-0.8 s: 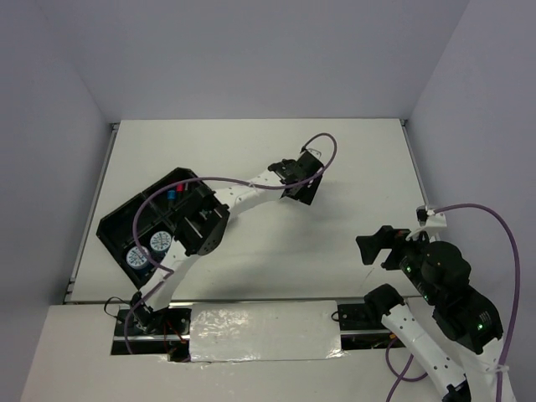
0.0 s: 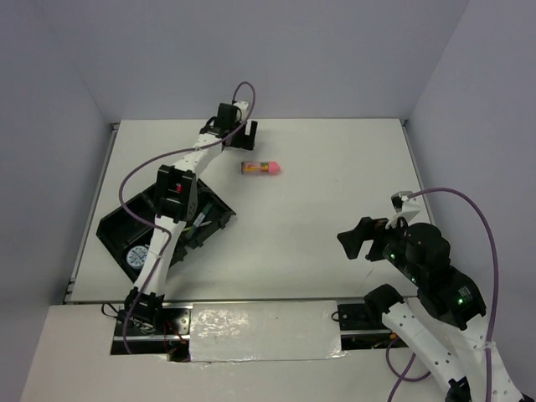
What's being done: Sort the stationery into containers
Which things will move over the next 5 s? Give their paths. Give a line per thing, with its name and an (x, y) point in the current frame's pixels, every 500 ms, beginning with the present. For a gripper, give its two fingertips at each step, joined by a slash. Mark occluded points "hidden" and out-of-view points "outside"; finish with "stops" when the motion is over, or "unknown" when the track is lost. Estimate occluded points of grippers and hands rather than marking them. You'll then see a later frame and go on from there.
clear tube with pink cap: (260, 168) (274, 231) (318, 289) (320, 291) (291, 262) (285, 243) (282, 237) (241, 201) hidden hidden hidden
robot's left gripper: (233, 141)/(254, 146) (250, 154)/(271, 161) (238, 161)/(265, 166) (221, 203)/(248, 209) (269, 226)/(292, 241) (271, 231)/(292, 246) (275, 236)/(284, 242) (238, 200)/(252, 205) (135, 201)/(152, 204) (126, 207)/(142, 210) (124, 212)/(141, 214)
robot's right gripper: (339, 234)/(367, 230) (330, 233)/(357, 230) (329, 236)/(356, 239) (331, 238)/(357, 244) (346, 228)/(374, 237) (352, 231)/(379, 237) (354, 232)/(380, 238) (351, 233)/(377, 235) (337, 228)/(362, 224) (330, 236)/(354, 229) (333, 239)/(357, 230)

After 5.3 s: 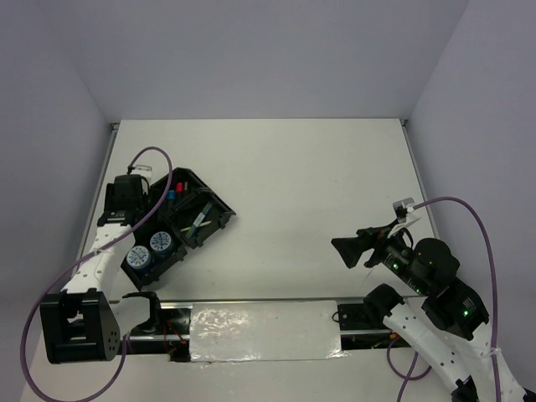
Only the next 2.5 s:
robot's left gripper: (114, 211)/(144, 214) (110, 198)/(141, 200) (112, 189)/(146, 183) (93, 235)/(130, 227) (77, 241)/(112, 227) (78, 244)/(113, 229)
robot's right gripper: (333, 239)/(357, 230) (331, 238)/(355, 230) (352, 219)/(382, 213) (417, 232)/(450, 225) (410, 239)/(443, 232) (398, 236)/(431, 230)

